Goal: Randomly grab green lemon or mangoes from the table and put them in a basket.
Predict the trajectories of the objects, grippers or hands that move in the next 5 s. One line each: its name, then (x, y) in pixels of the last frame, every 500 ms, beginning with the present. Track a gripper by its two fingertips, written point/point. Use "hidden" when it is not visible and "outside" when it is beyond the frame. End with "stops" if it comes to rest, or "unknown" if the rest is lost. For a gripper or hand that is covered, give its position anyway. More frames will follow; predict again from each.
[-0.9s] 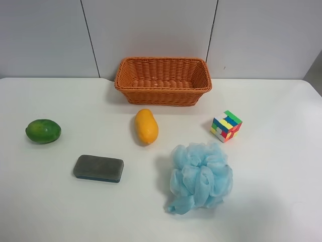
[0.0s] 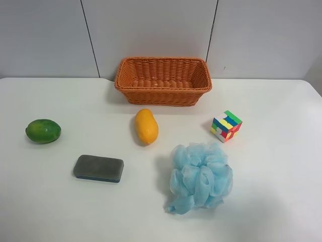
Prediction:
yellow mango: (146, 126) (146, 126) (146, 126) (146, 126) (146, 126) (148, 126) (148, 126) (148, 125) (147, 125) (150, 107) (158, 59)
black robot gripper: outside outside (32, 68)/(79, 59) (84, 96)/(127, 92) (136, 124)/(174, 124) (132, 125)/(169, 126) (132, 128)/(167, 129) (136, 130)/(163, 131) (138, 131)/(161, 132) (144, 113)/(162, 113) (164, 63)/(168, 59)

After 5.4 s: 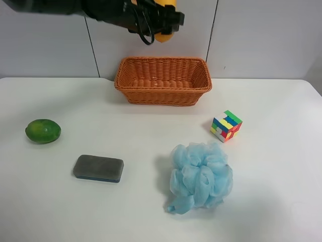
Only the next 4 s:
yellow mango: (165, 17) (173, 55) (172, 56) (158, 70) (149, 82) stops
black robot gripper: (181, 19)/(172, 11) (185, 73)/(179, 63) (185, 74)/(178, 64) (182, 75)/(182, 63) (176, 72)/(181, 56) (80, 19)/(91, 17) outside outside outside

